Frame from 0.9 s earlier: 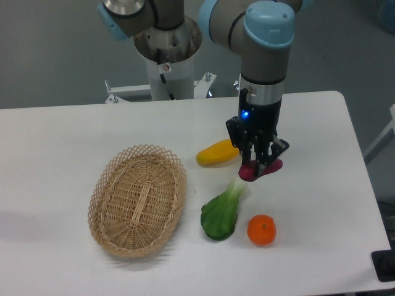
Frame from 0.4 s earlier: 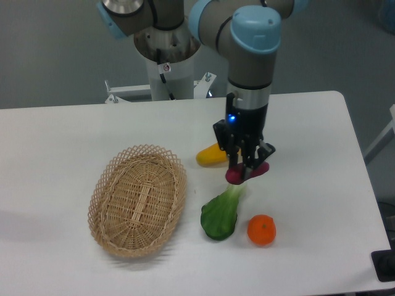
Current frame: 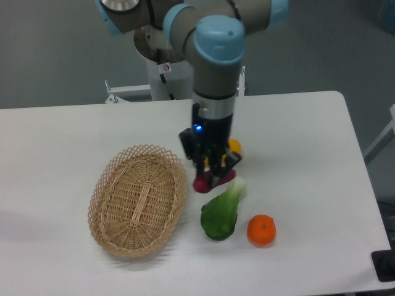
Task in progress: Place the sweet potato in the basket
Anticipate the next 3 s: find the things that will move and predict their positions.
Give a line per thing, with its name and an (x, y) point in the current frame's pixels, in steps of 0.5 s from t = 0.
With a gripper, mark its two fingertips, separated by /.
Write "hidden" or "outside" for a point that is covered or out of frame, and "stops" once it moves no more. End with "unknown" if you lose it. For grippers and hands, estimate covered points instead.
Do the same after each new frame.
purple sweet potato: (214, 181) (172, 193) (144, 199) (143, 202) (143, 206) stops
gripper: (214, 183)/(203, 177) (155, 207)/(145, 202) (140, 204)/(132, 198) (139, 204)/(133, 197) (143, 214)/(121, 194) (157, 228)/(127, 213) (224, 205)/(190, 192)

